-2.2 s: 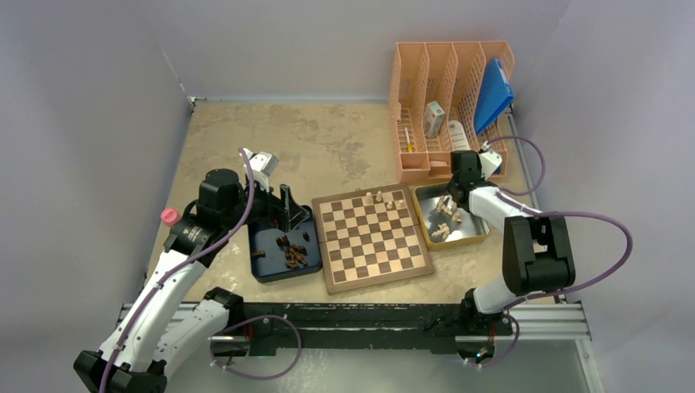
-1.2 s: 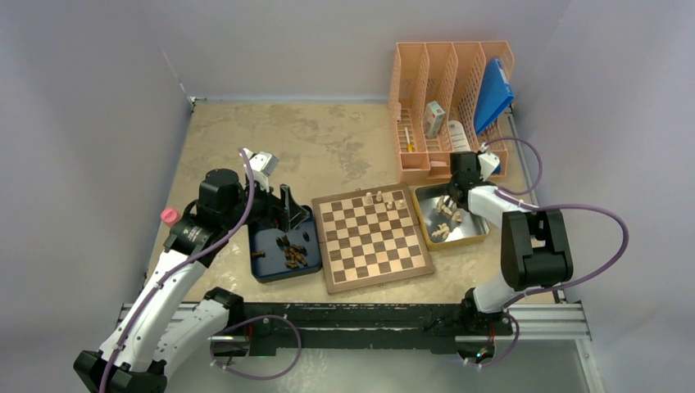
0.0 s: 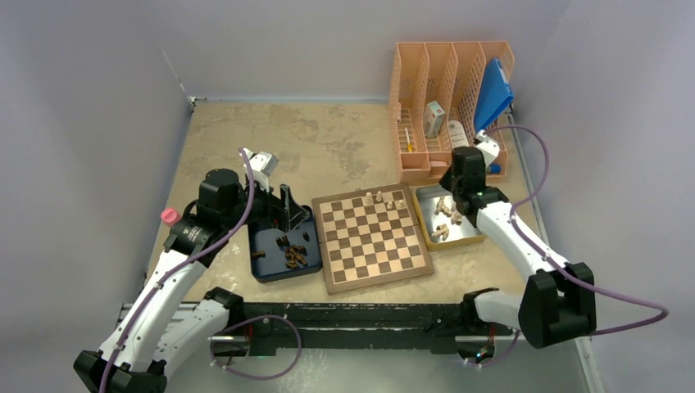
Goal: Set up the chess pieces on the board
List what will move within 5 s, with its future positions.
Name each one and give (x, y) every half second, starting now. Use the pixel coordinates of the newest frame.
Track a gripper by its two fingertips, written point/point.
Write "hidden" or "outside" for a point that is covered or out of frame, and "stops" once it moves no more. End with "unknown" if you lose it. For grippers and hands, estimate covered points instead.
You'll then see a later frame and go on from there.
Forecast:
robot's right gripper: (447, 175)/(449, 176) (393, 188)/(395, 189) (376, 202)/(379, 202) (381, 202)/(383, 202) (382, 202)/(384, 202) (382, 199)/(385, 199) stops

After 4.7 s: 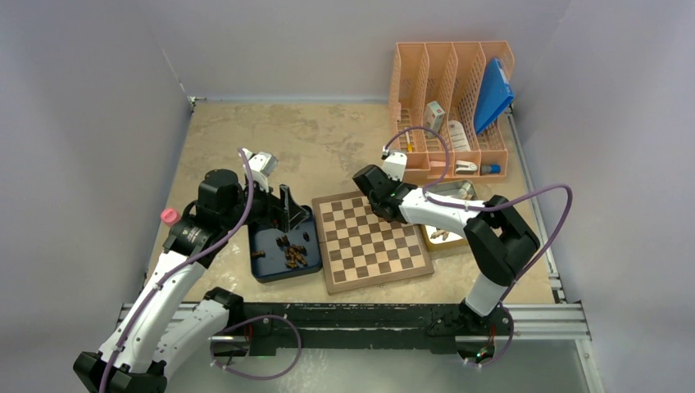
robot's right gripper: (383, 194)/(385, 194) (383, 196)/(385, 196) (381, 198)/(383, 198) (380, 200)/(382, 201) (379, 201)/(382, 201) (378, 202)/(382, 203) (379, 203)/(384, 204) (379, 203)/(384, 204) (380, 190)/(388, 192) (425, 178)/(432, 181) (452, 188)/(460, 193)

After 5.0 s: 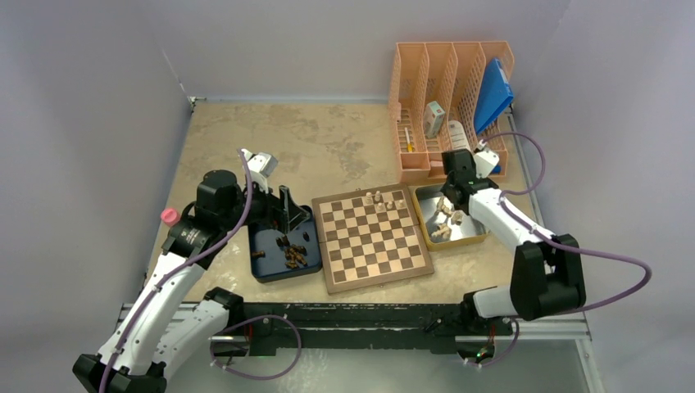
light wooden chess piece: (457, 216) (457, 216) (457, 216) (457, 215) (455, 211) hidden hidden (388, 195) stops
robot's right gripper: (453, 189)/(461, 194) (453, 203)/(466, 210) (453, 208)/(463, 213) (458, 210)/(460, 211) (460, 198)/(461, 199) (426, 177)/(428, 178) (394, 187)/(396, 187) (389, 187)/(392, 187) stops

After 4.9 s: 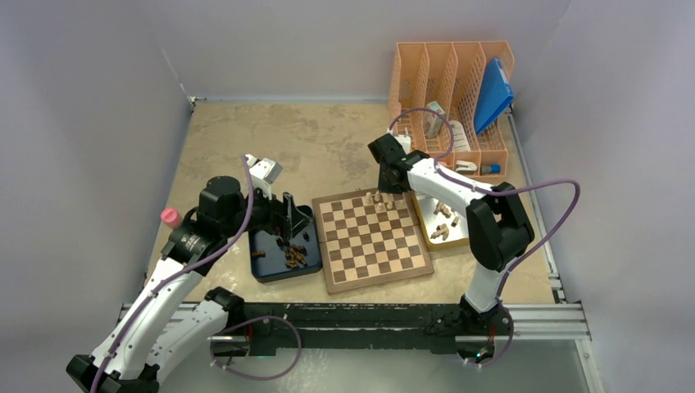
robot's right gripper: (387, 189)/(390, 190) (389, 179)/(394, 179) (426, 166)/(432, 169) (460, 181)/(468, 187) (458, 192)/(465, 198) (458, 193)/(463, 199) (457, 198)/(462, 203) (458, 200)/(461, 202) (464, 186)/(467, 189) (455, 181)/(458, 183) (414, 185)/(418, 186)

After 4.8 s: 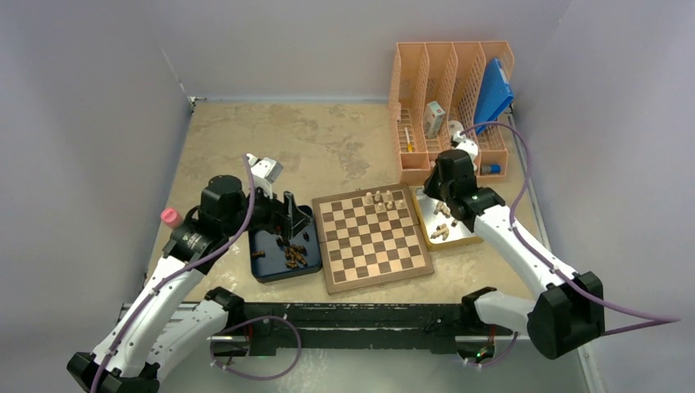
robot's left gripper: (290, 207)/(312, 219) (298, 217)/(317, 223) (306, 223)/(323, 228) (298, 218)/(317, 225) (290, 213)/(311, 221) (289, 212)/(309, 219) stops
robot's right gripper: (427, 182)/(430, 183) (385, 197)/(389, 197) (369, 207)/(372, 207) (389, 195)/(393, 196) (401, 183)/(404, 184) (395, 188)/(399, 189) (397, 189)/(401, 189) (396, 189)/(401, 189) (397, 190)/(403, 191) (395, 170)/(402, 171) (362, 196)/(370, 193)

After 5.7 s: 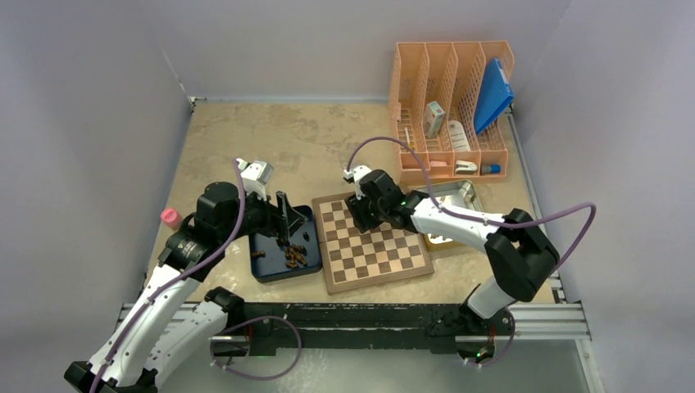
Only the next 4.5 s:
tall light wooden chess piece: hidden hidden hidden hidden (346, 225) (343, 220) (340, 217) (338, 214) (336, 212) (336, 205)
robot's left gripper: (285, 211)/(306, 218) (285, 212)/(306, 219) (285, 212)/(306, 219) (284, 212)/(306, 219) (286, 213)/(304, 218) (311, 215)/(322, 217) (328, 214)/(336, 214) (336, 212)/(339, 212) (335, 213)/(336, 213) (340, 195)/(342, 196)
robot's right gripper: (355, 223)/(368, 215) (359, 228)/(373, 217) (361, 229)/(370, 222) (360, 231)/(366, 226) (347, 226)/(353, 221) (343, 224)/(348, 219) (341, 220)/(345, 215) (337, 218)/(342, 214) (334, 221)/(345, 212) (354, 210)/(377, 197)

